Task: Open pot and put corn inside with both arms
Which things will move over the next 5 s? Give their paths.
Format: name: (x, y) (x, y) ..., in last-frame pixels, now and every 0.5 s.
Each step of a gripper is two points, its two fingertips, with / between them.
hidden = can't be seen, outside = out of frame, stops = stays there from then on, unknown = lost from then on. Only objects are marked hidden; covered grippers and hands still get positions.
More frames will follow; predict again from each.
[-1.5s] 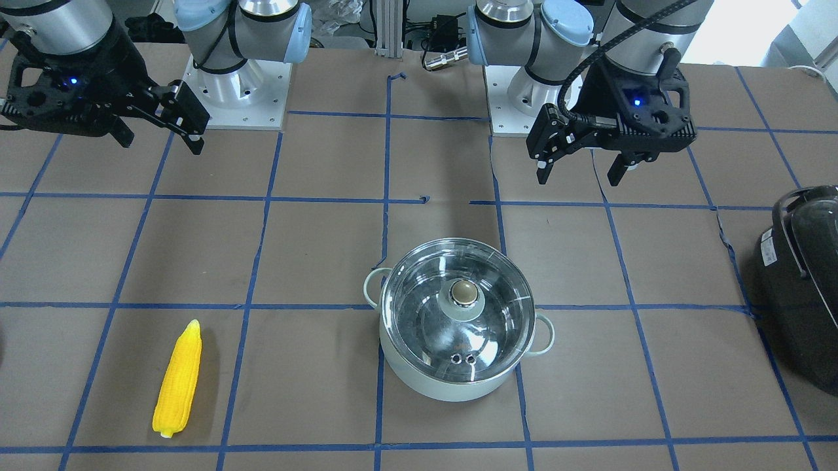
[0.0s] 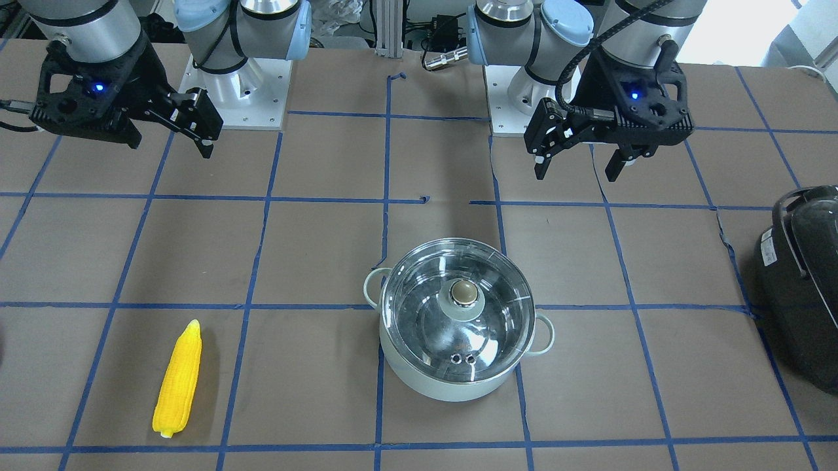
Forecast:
yellow corn cob: (178, 379) (178, 379) (178, 379) (178, 379) (178, 379) (178, 379) (178, 379) (178, 379) (178, 379) (188, 374) (199, 367)
glass pot lid: (457, 309) (457, 309) (457, 309) (457, 309) (457, 309) (457, 309) (457, 309) (457, 309) (457, 309) (524, 303) (593, 298)
robot's left gripper: (605, 179)/(540, 177) (604, 184)/(540, 183) (602, 191)/(538, 189) (546, 234)/(483, 231) (502, 271)/(445, 270) (489, 284)/(435, 283) (484, 292)/(434, 292) (480, 295)/(438, 295) (474, 295)/(445, 295) (488, 277)/(457, 276) (594, 272)/(562, 273)
robot's right gripper: (207, 153)/(140, 144) (210, 154)/(144, 146) (208, 156)/(142, 148) (195, 177)/(129, 167) (176, 259)/(114, 248) (181, 345)/(122, 334) (197, 370)/(142, 362) (208, 376)/(157, 368) (203, 377)/(168, 372) (189, 382)/(169, 379) (186, 379)/(165, 375)

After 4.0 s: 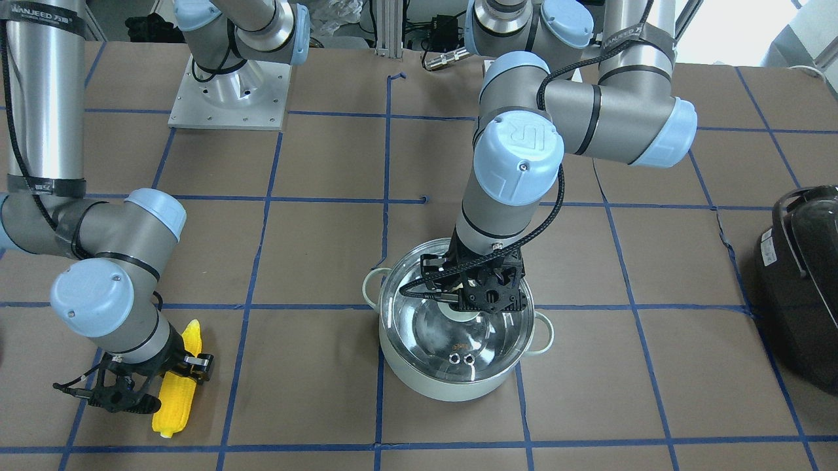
yellow corn cob: (178, 379) (189, 373) (199, 367) (294, 340) (390, 319) (420, 320) (448, 322) stops
glass pot lid: (457, 309) (526, 303) (595, 298) (647, 302) (667, 310) (660, 315) (653, 319) stops
robot's left gripper: (474, 295)/(445, 295) (489, 276)/(458, 275) (598, 272)/(566, 273) (681, 288)/(653, 288) (688, 299)/(663, 299) (679, 307)/(655, 306) (672, 309)/(649, 308) (670, 310)/(646, 308) (670, 310)/(644, 308) (685, 307)/(637, 302) (653, 271)/(594, 267)
robot's right gripper: (203, 377)/(168, 372) (188, 382)/(169, 379) (189, 378)/(167, 374) (312, 324)/(289, 321) (429, 307)/(407, 306) (467, 309)/(444, 309) (471, 297)/(423, 299) (446, 287)/(387, 286) (351, 258)/(286, 247) (247, 214)/(177, 208) (221, 181)/(154, 178)

